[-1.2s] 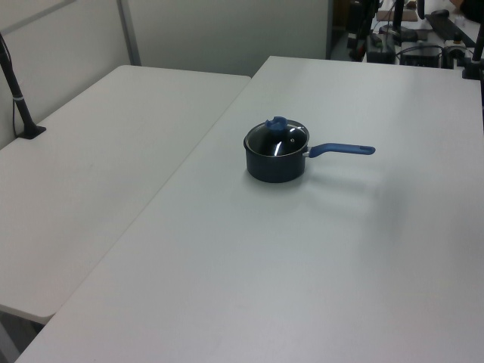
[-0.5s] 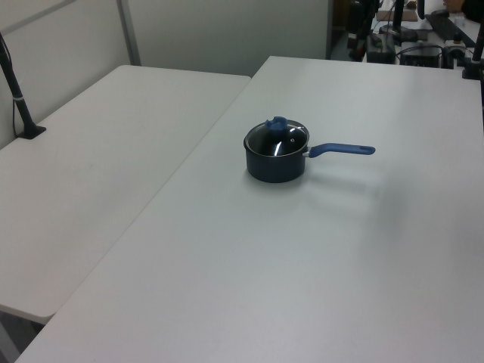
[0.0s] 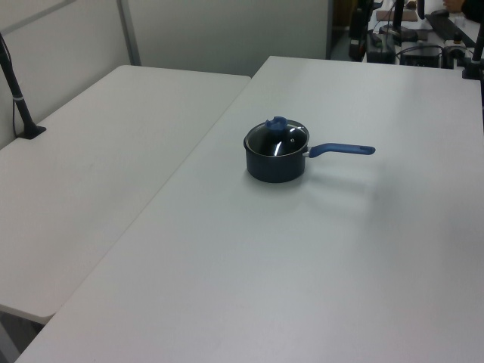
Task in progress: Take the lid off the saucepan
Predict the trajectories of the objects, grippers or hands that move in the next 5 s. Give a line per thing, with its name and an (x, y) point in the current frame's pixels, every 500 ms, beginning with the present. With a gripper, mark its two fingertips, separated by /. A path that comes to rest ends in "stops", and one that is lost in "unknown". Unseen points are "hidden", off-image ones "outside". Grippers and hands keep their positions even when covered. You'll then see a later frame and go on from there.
glass lid with blue knob: (277, 138) (277, 138) (277, 138) (277, 138) (280, 135) (287, 122) (327, 130) (378, 164) (392, 186) (374, 199) (370, 202)
gripper: (360, 39)/(353, 54) (330, 60)/(314, 73) (303, 103)/(280, 114) (292, 119)/(266, 127) (286, 127)/(269, 132) (282, 111)/(265, 116) (327, 116)/(314, 127) (378, 160)/(373, 175) (390, 179)/(387, 194) (383, 175)/(379, 193) (390, 172)/(386, 195)

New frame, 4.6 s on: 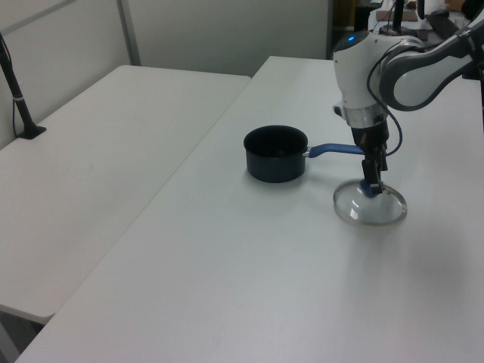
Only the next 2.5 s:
gripper: (383, 173)/(379, 193) (393, 171)/(389, 194) (380, 113)/(374, 135) (372, 46)/(356, 59) (367, 26)/(353, 39) (363, 30)/(351, 42)

